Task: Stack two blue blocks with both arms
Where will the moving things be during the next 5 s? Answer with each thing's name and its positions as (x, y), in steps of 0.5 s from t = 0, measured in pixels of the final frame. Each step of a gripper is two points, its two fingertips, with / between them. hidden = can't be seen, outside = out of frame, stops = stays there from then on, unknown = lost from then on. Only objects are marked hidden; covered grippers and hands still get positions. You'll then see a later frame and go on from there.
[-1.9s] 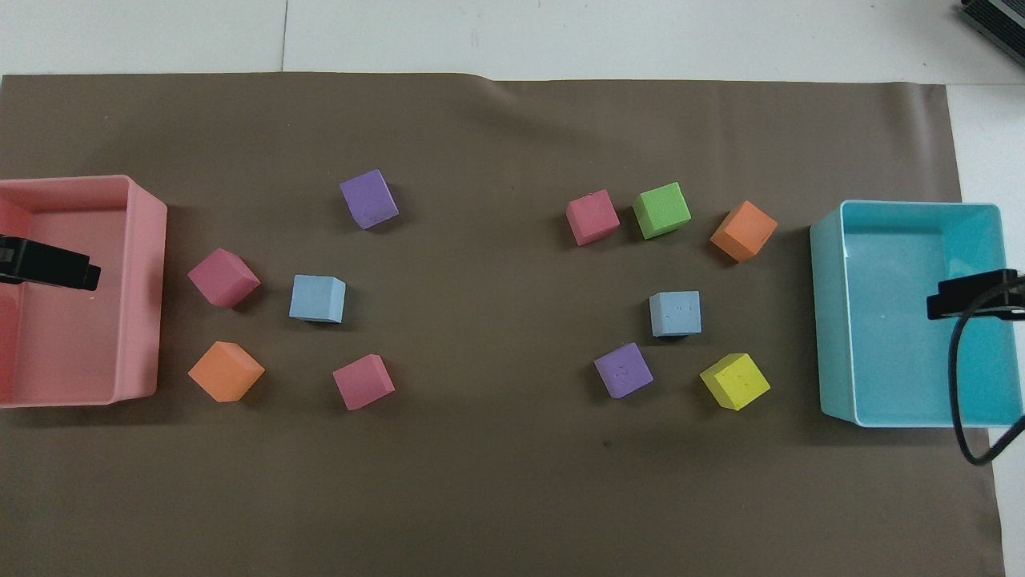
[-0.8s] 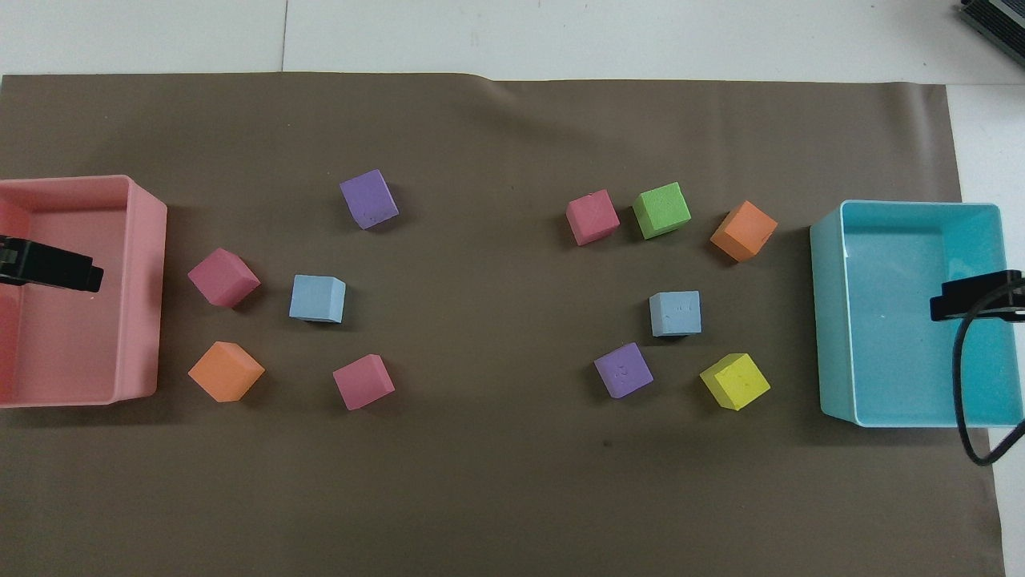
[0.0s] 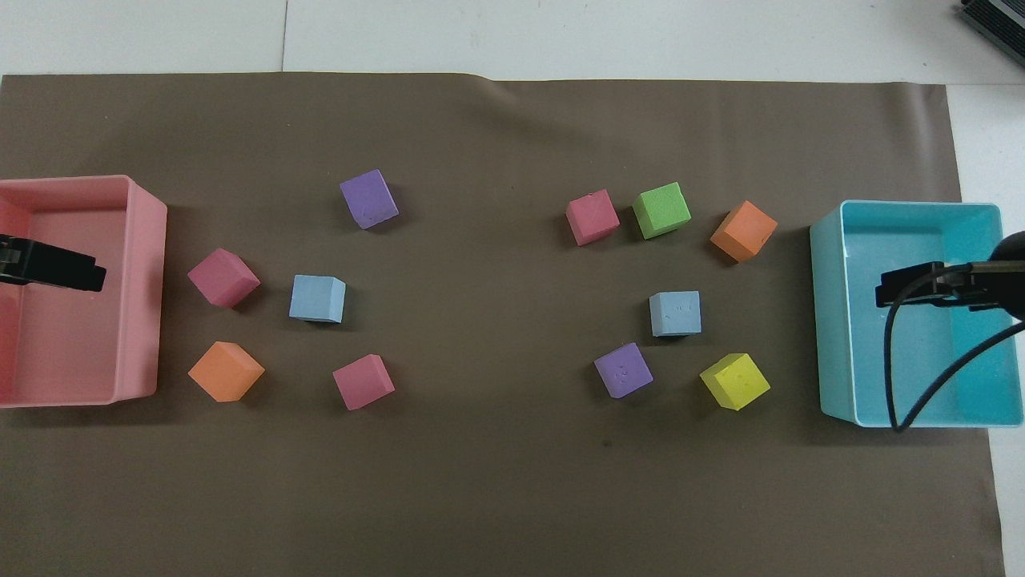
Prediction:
light blue block: (676, 313) (676, 313) (676, 313) (676, 313) (676, 313) (676, 313) (676, 311) (682, 301) (714, 297) (663, 289) (570, 294)
robot's right gripper: (967, 298)/(880, 295) (855, 274)/(781, 277) (762, 272)/(699, 275) (724, 294)/(666, 297) (706, 311)/(652, 314) (705, 310)/(651, 314) (694, 308)/(658, 310) (697, 298)/(663, 298) (731, 296)/(692, 297) (686, 287)/(646, 292) (587, 288)/(548, 289)

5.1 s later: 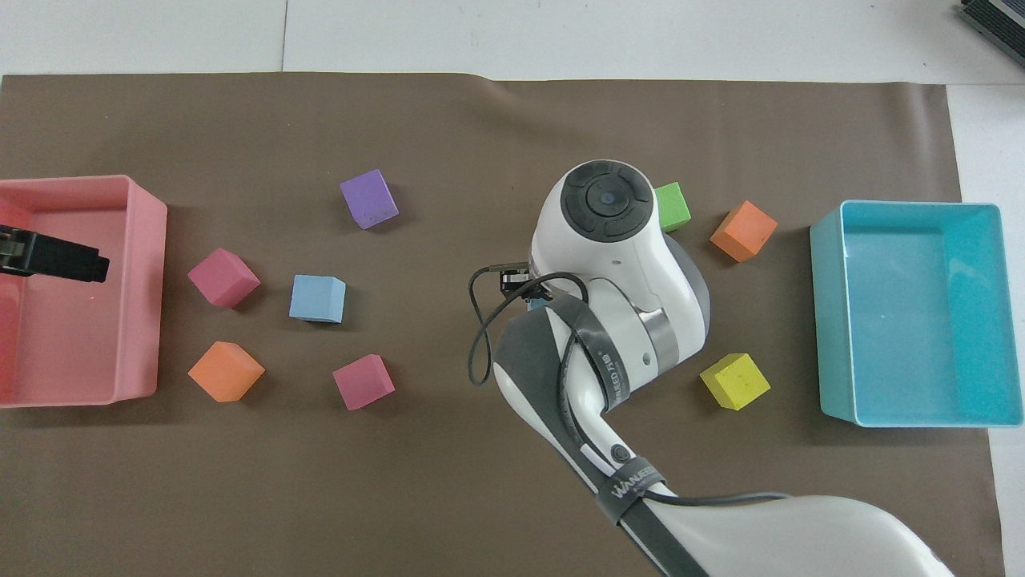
light blue block: (551, 295) (497, 313) hidden hidden hidden hidden (493, 338) stops
robot's left gripper: (96, 267)/outside (98, 264)/(1, 249) (105, 263)/(9, 248) (123, 250)/(32, 236) (174, 225)/(87, 213) (232, 224)/(152, 210) (282, 246)/(212, 233) (323, 271)/(260, 261) (334, 287)/(275, 277) (340, 289)/(284, 280) (343, 302)/(288, 293)
robot's right gripper: (569, 293)/(531, 293) (514, 308)/(478, 308) (508, 327)/(474, 327) (506, 334)/(473, 332) (512, 337)/(478, 335) (524, 335)/(468, 332) (530, 314)/(469, 309) (589, 289)/(524, 276) (576, 282)/(535, 277) (574, 283)/(566, 283) (564, 300)/(564, 300)

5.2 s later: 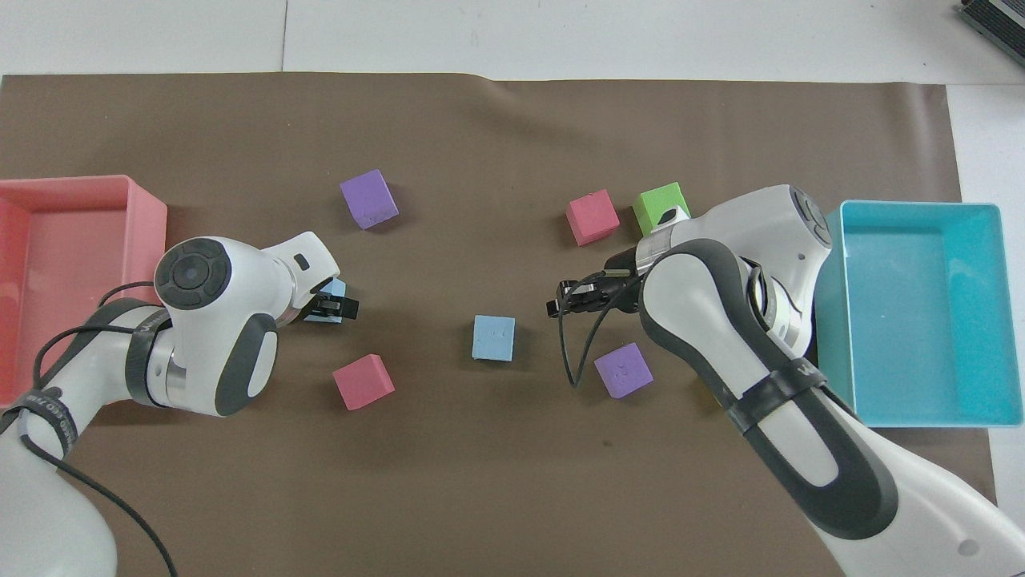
light blue block: (319, 300) (319, 300) (321, 297) (335, 295) (382, 301) (440, 314) hidden hidden hidden hidden hidden
robot's left gripper: (343, 304)/(289, 295) (342, 304)/(291, 298) (335, 299)/(302, 295) (343, 301)/(305, 297) (388, 302)/(347, 298) (463, 322)/(423, 319) (503, 319)/(463, 318) (510, 323)/(471, 322) (511, 326)/(474, 325) (510, 331)/(473, 331) (512, 334)/(475, 334)
robot's right gripper: (554, 309)/(553, 309) (542, 326)/(542, 325) (531, 336)/(530, 336) stops

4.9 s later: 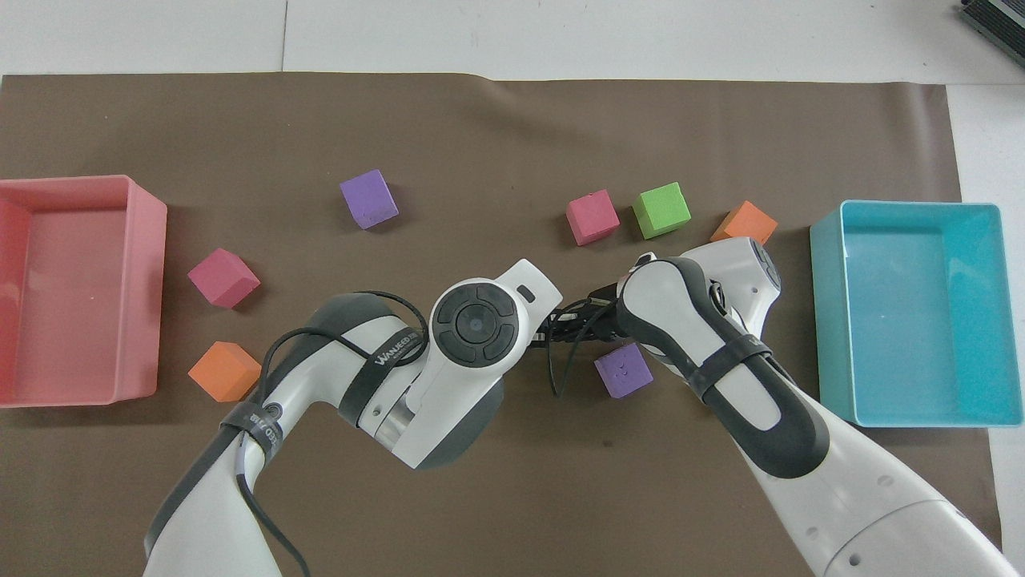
robot's left gripper: (512, 334)/(475, 334) (512, 335)/(475, 334) (511, 336)/(474, 336) (520, 336)/(465, 336) (522, 335)/(463, 335) (524, 327)/(460, 327) (452, 317)/(381, 313) (314, 297)/(238, 284) (179, 279)/(90, 261) (120, 271)/(21, 254) (104, 257)/(5, 244)
robot's right gripper: (534, 338)/(534, 338) (534, 338)/(534, 338) (534, 338)/(534, 338) (534, 338)/(534, 338) (535, 337)/(535, 337) (548, 326)/(548, 326) (578, 312)/(560, 309) (646, 293)/(601, 291) (737, 278)/(683, 286) (851, 259)/(784, 273) (957, 270)/(876, 282)

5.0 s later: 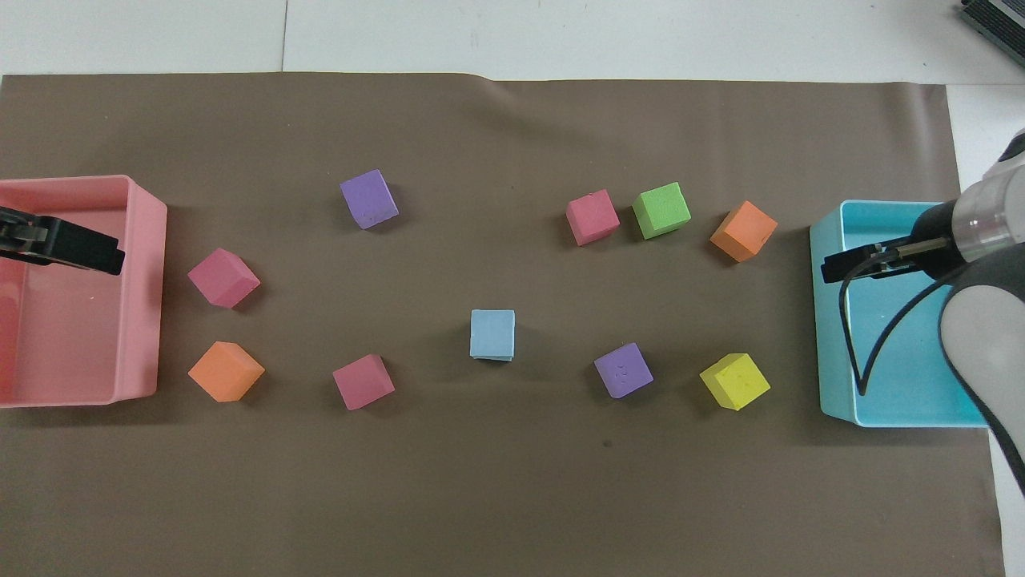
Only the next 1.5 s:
robot's left gripper: (104, 258)/(5, 244) (108, 278)/(11, 265) stops
robot's right gripper: (960, 270)/(878, 283) outside/(945, 303) outside/(982, 338) outside/(965, 346)

